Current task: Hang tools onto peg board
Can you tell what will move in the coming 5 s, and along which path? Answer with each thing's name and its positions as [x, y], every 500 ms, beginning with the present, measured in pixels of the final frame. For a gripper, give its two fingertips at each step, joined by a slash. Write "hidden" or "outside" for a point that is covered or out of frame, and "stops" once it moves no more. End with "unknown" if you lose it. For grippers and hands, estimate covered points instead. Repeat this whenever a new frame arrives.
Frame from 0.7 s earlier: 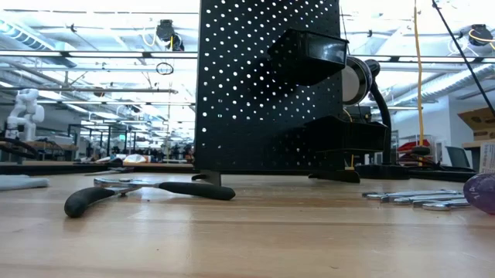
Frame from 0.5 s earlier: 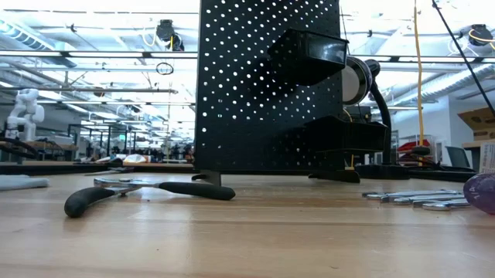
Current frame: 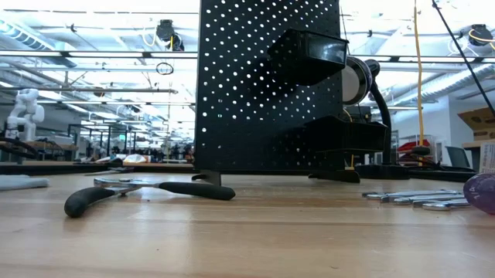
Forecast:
gray and black screwdriver: hidden hidden hidden [388, 108] [374, 159] [370, 181] [374, 184] stops
right gripper: outside outside outside [372, 112]/[351, 106] [354, 169]/[342, 163] [351, 192]/[332, 181] outside outside outside outside [427, 21]/[426, 58]

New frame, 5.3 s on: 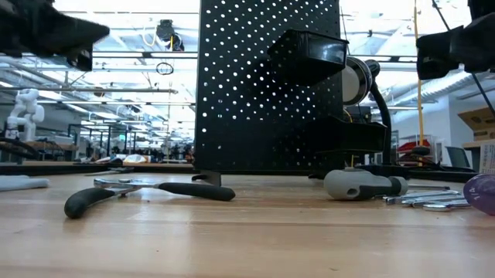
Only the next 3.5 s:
left gripper: [109, 31]/[89, 69] [115, 47]/[95, 83] [121, 61]/[99, 94] [125, 65]/[100, 95] stops
right gripper: [417, 42]/[421, 77] [414, 45]/[413, 82] [410, 50]/[408, 87] [398, 61]/[409, 92] [393, 66]/[409, 94] stops

